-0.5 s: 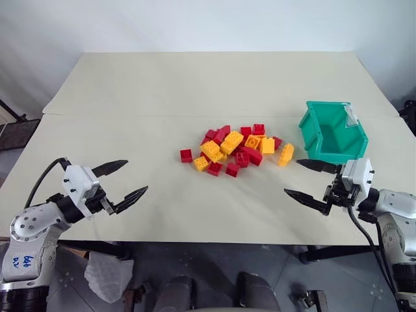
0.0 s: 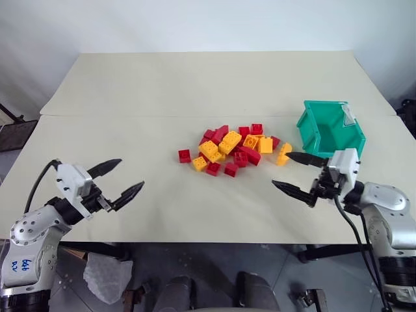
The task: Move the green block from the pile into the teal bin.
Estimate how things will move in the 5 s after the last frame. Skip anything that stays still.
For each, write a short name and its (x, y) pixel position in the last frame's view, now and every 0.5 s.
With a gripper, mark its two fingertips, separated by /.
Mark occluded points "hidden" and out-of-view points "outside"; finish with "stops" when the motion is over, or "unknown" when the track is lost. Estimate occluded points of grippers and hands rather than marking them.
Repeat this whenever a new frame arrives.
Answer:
green block: hidden hidden (219, 143) (213, 143) (212, 143) (212, 144) (211, 143) (211, 143) (211, 143) (211, 141) (207, 135)
yellow rounded block: (229, 142) (232, 132) (234, 123) (229, 120) (230, 120) (229, 120) (228, 120) (227, 120) (227, 120) hidden hidden
small red block: (205, 142) (203, 142) (201, 142) (192, 142) (172, 138) (165, 140) stops
left gripper: (122, 160)/(144, 182) (129, 163)/(152, 183) (136, 165)/(159, 184) (142, 164)/(164, 183) (141, 166)/(164, 184) (140, 165)/(164, 184) (139, 164)/(163, 183) stops
right gripper: (285, 154)/(272, 181) (265, 142)/(258, 158) (245, 130)/(245, 136) (230, 140)/(232, 144) (208, 145)/(204, 151) (214, 136)/(202, 153) (217, 131)/(207, 150) (218, 132)/(208, 149) (217, 133)/(210, 148) (214, 135)/(207, 148) (210, 129)/(203, 140)

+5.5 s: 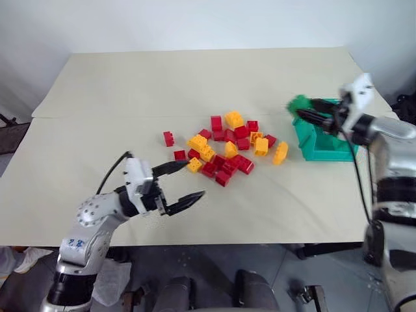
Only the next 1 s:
green block: (299, 105) (339, 125) (327, 140)
left gripper: (190, 162)/(205, 192) (202, 158)/(214, 189) (172, 165)/(184, 194)
right gripper: (307, 101)/(296, 112) (342, 121)/(328, 127) (330, 133)/(311, 161)

